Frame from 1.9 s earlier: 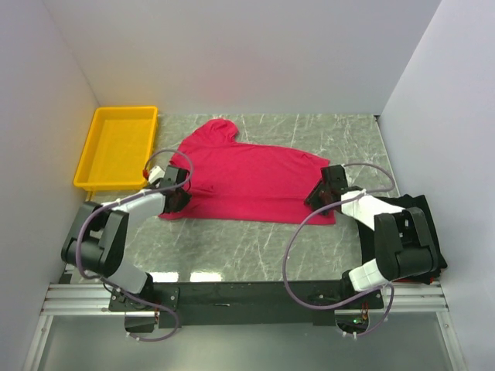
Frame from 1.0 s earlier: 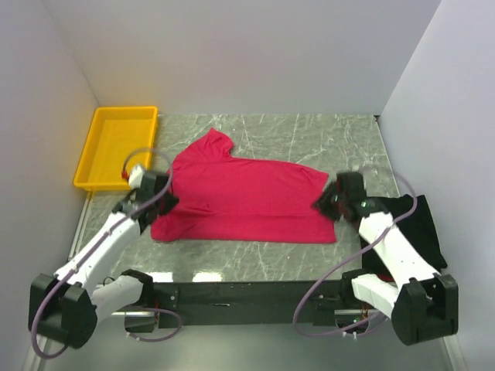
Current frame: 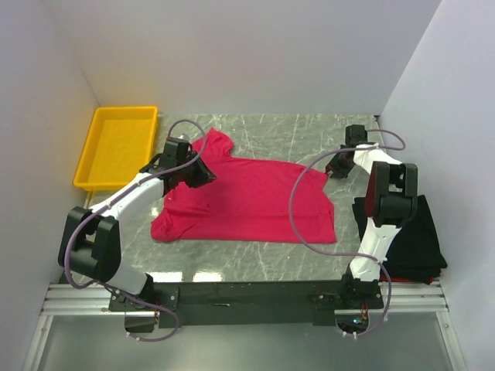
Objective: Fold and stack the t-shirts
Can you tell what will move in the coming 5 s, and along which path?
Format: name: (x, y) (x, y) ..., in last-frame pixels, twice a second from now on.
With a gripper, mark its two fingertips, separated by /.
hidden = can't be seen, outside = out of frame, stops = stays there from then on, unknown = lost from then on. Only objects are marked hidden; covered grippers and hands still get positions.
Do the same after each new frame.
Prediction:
red t-shirt: (240, 197) (241, 195) (244, 191) (244, 192) (244, 192) (244, 191) (244, 191) (243, 184) (244, 186) (247, 191) (249, 198)
robot's left gripper: (212, 180)/(215, 178) (211, 176)/(214, 174) (200, 148)/(207, 143) (192, 140)/(203, 137) (200, 133)/(211, 131) (209, 133)/(209, 133) (206, 126)/(206, 126) (199, 111)/(199, 111) (193, 126)/(193, 126) (179, 145)/(179, 145) (176, 170)/(176, 170)
robot's right gripper: (327, 173)/(330, 176) (327, 170)/(327, 170) (330, 149)/(330, 149) (328, 155)/(328, 155) (327, 155)/(327, 155) (326, 155)/(326, 155) (327, 154)/(327, 154) (328, 154)/(328, 154) (336, 158)/(336, 158) (338, 163)/(338, 163) (336, 173)/(336, 173)

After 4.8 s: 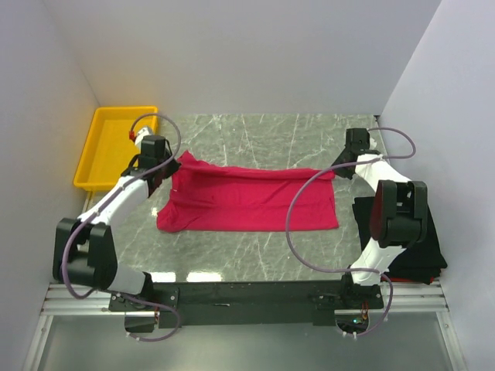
robot's left gripper: (176, 164)/(176, 164) (176, 177)/(176, 177) (172, 183)/(172, 183) (175, 202)/(175, 202) (177, 204)/(177, 204) (181, 214)/(181, 214) (181, 215)/(186, 211) (174, 197)/(180, 192) (178, 200)/(180, 198) (179, 207)/(179, 207) (183, 208)/(183, 208)
robot's right gripper: (336, 172)/(336, 172) (335, 177)/(335, 177) (335, 178)/(335, 178) (335, 181)/(339, 184) (317, 180)/(322, 183) (310, 183)/(314, 186) (264, 174)/(269, 175) (208, 172)/(214, 171) (206, 185)/(212, 183) stops

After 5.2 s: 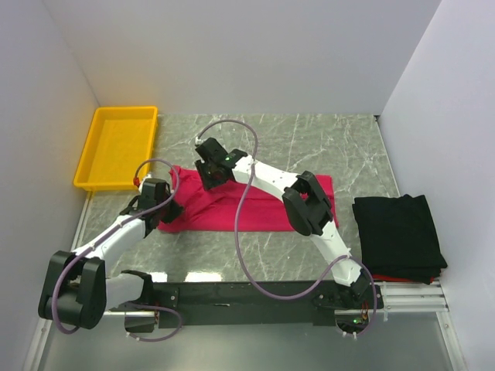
red t-shirt: (249, 200) (249, 200) (249, 200) (249, 200) (249, 200) (249, 200) (249, 200) (249, 200) (249, 200) (250, 198) (244, 188)
robot's left gripper: (183, 210)/(183, 210) (183, 213)/(183, 213) (182, 214)/(182, 214) (180, 214)/(180, 214) (183, 196)/(185, 194) (191, 199)/(191, 199) (193, 210)/(193, 210) (191, 220)/(191, 220) (194, 202)/(194, 201) (197, 206)/(197, 206) (196, 169)/(196, 168)
robot's right gripper: (205, 188)/(211, 186) (211, 193)/(211, 193) (218, 192)/(218, 192) (226, 204)/(226, 204) (223, 205)/(224, 204) (221, 196)/(222, 196) (212, 188)/(213, 187) (218, 205)/(219, 205) (233, 181)/(236, 181) (294, 184)/(300, 185) (288, 199)/(293, 202)

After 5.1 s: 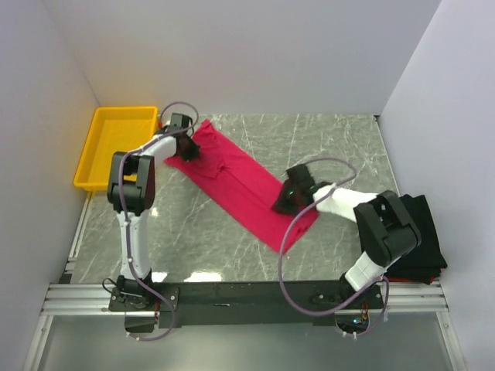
red t-shirt: (242, 186) (223, 189) (219, 190) (219, 190) (219, 190) (219, 191) (220, 192) (223, 195) stops
robot's left gripper: (197, 158)/(197, 158) (210, 141)/(211, 140) (213, 133)/(222, 127) (188, 173)/(191, 170) (182, 229)/(187, 225) (186, 250)/(192, 246) (194, 254)/(196, 252) (197, 262)/(202, 259) (197, 267)/(205, 263) (205, 267)/(211, 264) (212, 270)/(214, 269)
robot's right gripper: (272, 209)/(277, 212) (218, 231)/(223, 234) (222, 217)/(227, 219) (245, 226)/(250, 227) (241, 249)/(247, 250) (244, 253)/(250, 253) (244, 254)/(251, 254) (257, 253)/(264, 254) (263, 256)/(270, 256) (266, 256)/(274, 256) (263, 257)/(270, 257)

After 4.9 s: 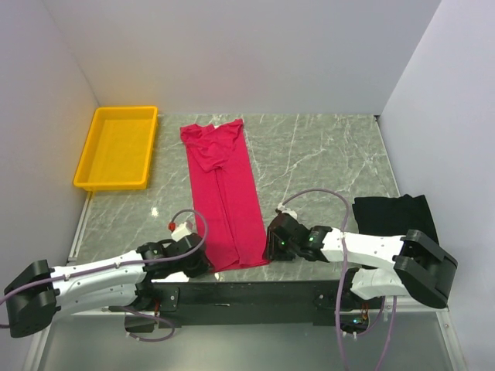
red t-shirt: (225, 196) (225, 198) (225, 199) (225, 202) (224, 204) (225, 204) (224, 189) (223, 182) stops
robot's left gripper: (210, 268)/(213, 267) (214, 272)/(214, 272) (215, 274)/(216, 274) (212, 278)/(213, 278) (212, 280)/(212, 280) (210, 278)/(211, 277) (202, 217)/(203, 217) (203, 195)/(203, 195) (199, 193)/(199, 193) (197, 187)/(197, 187) (191, 190)/(199, 183)
robot's right gripper: (264, 257)/(271, 257) (263, 257)/(270, 258) (263, 258)/(269, 258) (267, 263)/(273, 263) (265, 273)/(265, 273) (270, 270)/(270, 270) (253, 199)/(253, 199) (251, 179)/(251, 179) (247, 178)/(247, 178) (247, 174)/(247, 174) (245, 168)/(250, 170)

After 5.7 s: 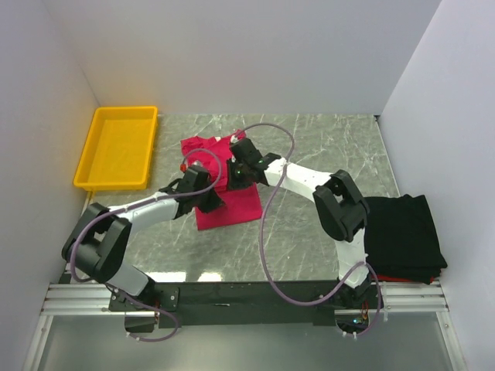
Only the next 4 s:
red t-shirt: (222, 181) (222, 181) (222, 181) (222, 181) (222, 181) (222, 181) (222, 181) (225, 185) (232, 212)
robot's left gripper: (224, 203)/(224, 203) (225, 213)/(225, 213) (224, 213)/(224, 213) (210, 181)/(210, 181) (201, 185)/(201, 185) (203, 182)/(205, 179) (210, 188)/(211, 186) (224, 204)/(224, 204) (237, 236)/(238, 236)
robot's right gripper: (228, 189)/(230, 189) (227, 190)/(230, 190) (224, 166)/(229, 166) (241, 165)/(247, 166) (250, 201)/(255, 202) (255, 213)/(260, 214) (245, 184)/(250, 185) (244, 199)/(249, 200) (252, 232)/(256, 233)

